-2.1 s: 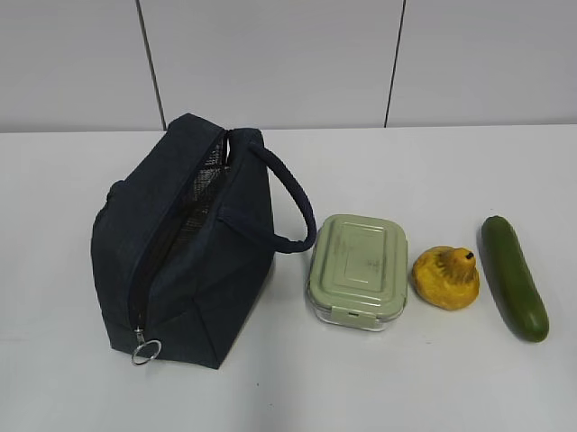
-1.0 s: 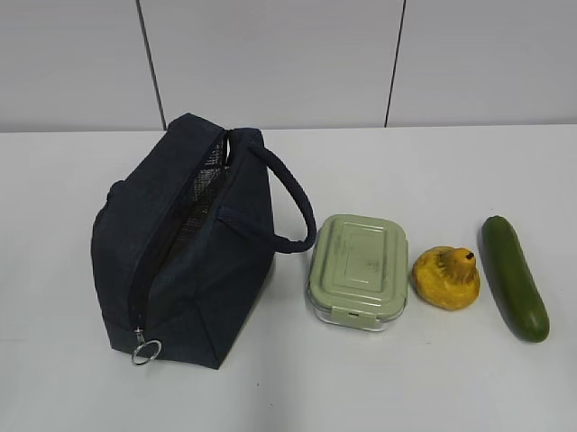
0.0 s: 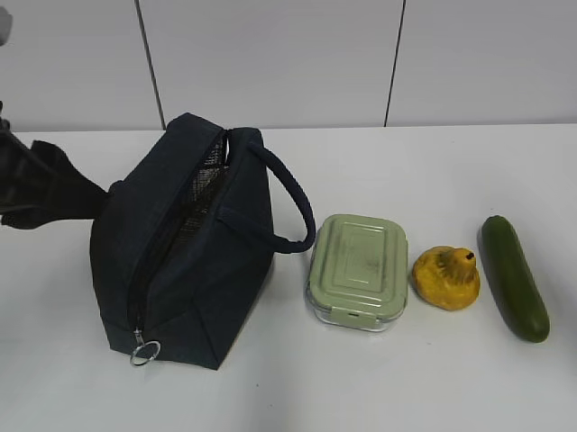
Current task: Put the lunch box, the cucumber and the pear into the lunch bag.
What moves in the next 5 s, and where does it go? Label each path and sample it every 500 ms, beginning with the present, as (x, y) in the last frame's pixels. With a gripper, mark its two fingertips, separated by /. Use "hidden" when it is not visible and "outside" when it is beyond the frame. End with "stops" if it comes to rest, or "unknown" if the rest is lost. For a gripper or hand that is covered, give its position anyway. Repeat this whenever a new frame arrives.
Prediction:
green cucumber: (515, 278) (515, 278) (515, 278) (516, 278) (524, 257) (478, 165) (370, 157) (266, 167) (202, 183) (201, 209) (200, 230)
robot's left gripper: (39, 189)/(74, 201) (68, 203)/(94, 213) (106, 234)/(109, 236) (110, 233)/(110, 233) (110, 232)/(110, 232) (113, 229)/(114, 229) stops
robot's right gripper: outside (548, 231)/outside (533, 242)/outside (495, 251)/(537, 255) (503, 286)/(534, 286) (448, 158)/(477, 165) (179, 81)/(213, 95) (175, 159)/(204, 160) (174, 179)/(217, 168) (322, 113)/(361, 109) (448, 239)/(493, 226)

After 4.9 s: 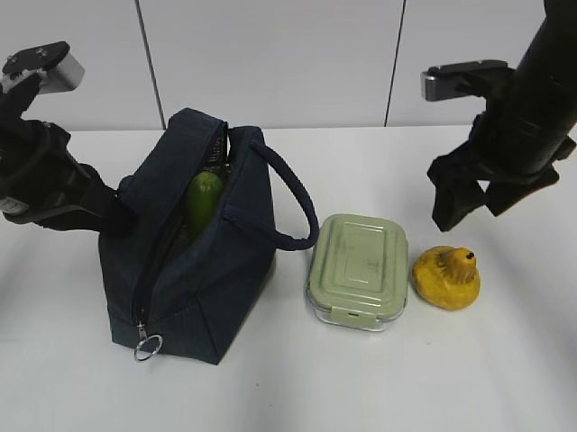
green-lidded lunch box: (357, 272) (357, 272) (357, 272) (357, 272) (357, 272) (357, 272) (357, 272) (355, 272) (353, 271) (354, 261) (376, 177)
yellow pear: (446, 277) (446, 278) (425, 235) (361, 178) (281, 187) (204, 195) hidden hidden hidden (202, 229) hidden
green cucumber: (200, 230) (200, 230) (200, 230) (199, 233) (198, 239) (197, 245) hidden hidden hidden hidden hidden
robot's right gripper: (442, 223)/(486, 211) (442, 257)/(485, 245) (452, 262)/(466, 258) (291, 84)/(302, 85) (210, 181)/(222, 176) (218, 179)/(241, 165) (328, 164)/(361, 161) (393, 242)/(423, 264) (376, 264)/(404, 287) (379, 265)/(393, 277) (403, 160)/(416, 173)

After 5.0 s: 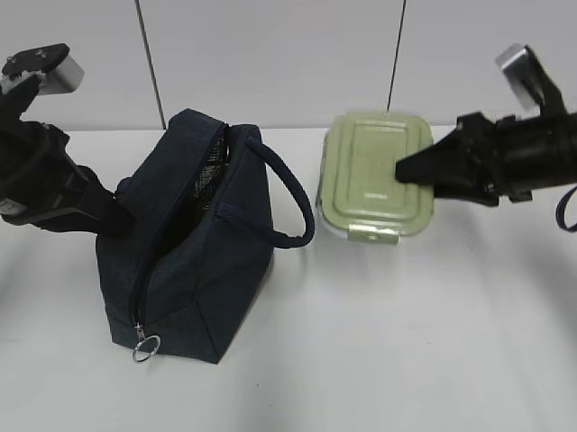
dark blue lunch bag: (191, 239) (191, 239) (193, 239) (209, 239) (201, 239) (193, 239) (198, 239) (214, 235) (241, 233) (289, 237) (290, 239)
green-lidded lunch box: (376, 177) (226, 57) (202, 97) (250, 214) (223, 214) (204, 222) (209, 223) (221, 222) (244, 222) (287, 226) (288, 229)
robot's left gripper: (113, 227)/(113, 227) (113, 227)/(113, 227) (113, 226)/(113, 226) (114, 225)/(114, 225) (114, 224)/(114, 224) (113, 225)/(113, 225) (113, 225)/(113, 225) (115, 225)/(115, 225) (172, 202)/(172, 202) (196, 189)/(216, 195) (151, 119)/(183, 134)
robot's right gripper: (403, 160)/(416, 173) (266, 28)/(284, 45) (236, 101)/(253, 112) (272, 204)/(292, 208) (223, 184)/(249, 189) (228, 155)/(260, 157) (248, 166)/(279, 167) (267, 187)/(268, 187) (341, 179)/(341, 179) (347, 179)/(380, 175) (327, 153)/(362, 139)

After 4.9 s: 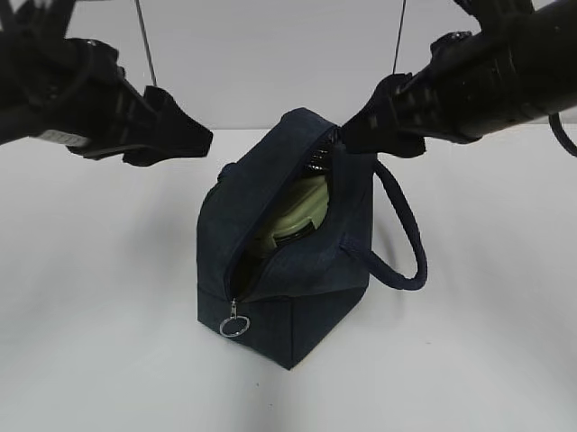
robot's left gripper: (163, 127)/(193, 139) (131, 186)/(164, 207) (125, 238)/(154, 263) (67, 225)/(96, 250) (42, 222)/(70, 243) (42, 222)/(70, 242) (43, 222)/(70, 241) (41, 217)/(68, 236) (103, 297)/(118, 323) (156, 222)/(165, 242) (191, 223)/(198, 243)
robot's right gripper: (344, 139)/(378, 128) (290, 295)/(326, 264) (241, 364)/(275, 332) (221, 355)/(254, 330) (205, 345)/(239, 323) (231, 341)/(254, 324) (243, 327)/(243, 326) (223, 297)/(224, 296) (255, 230)/(256, 230) stops

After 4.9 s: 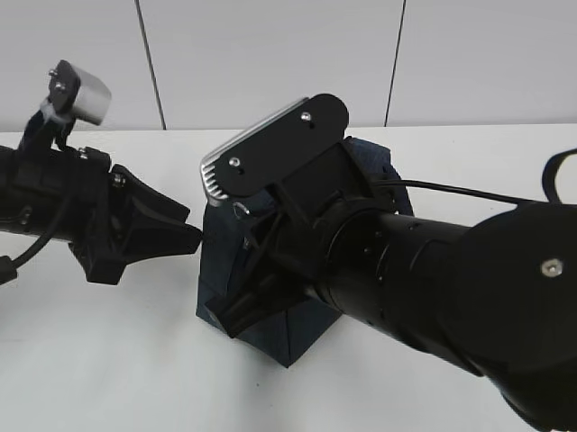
dark blue lunch bag: (292, 239) (300, 241) (305, 242) (305, 245) (300, 249) (291, 253) stops
robot's left gripper: (185, 222)/(192, 241) (226, 241)/(230, 255) (232, 249)/(232, 249) (227, 258)/(228, 259) (224, 265)/(224, 265) (209, 259)/(210, 261) (147, 235)/(158, 257) outside/(10, 204) outside stops
robot's right gripper: (257, 226)/(257, 226) (258, 227)/(258, 226) (281, 170)/(282, 170) (353, 116)/(354, 116) (378, 121)/(378, 121) (363, 155)/(368, 157) (352, 96)/(386, 93) (457, 164)/(497, 155) outside outside outside

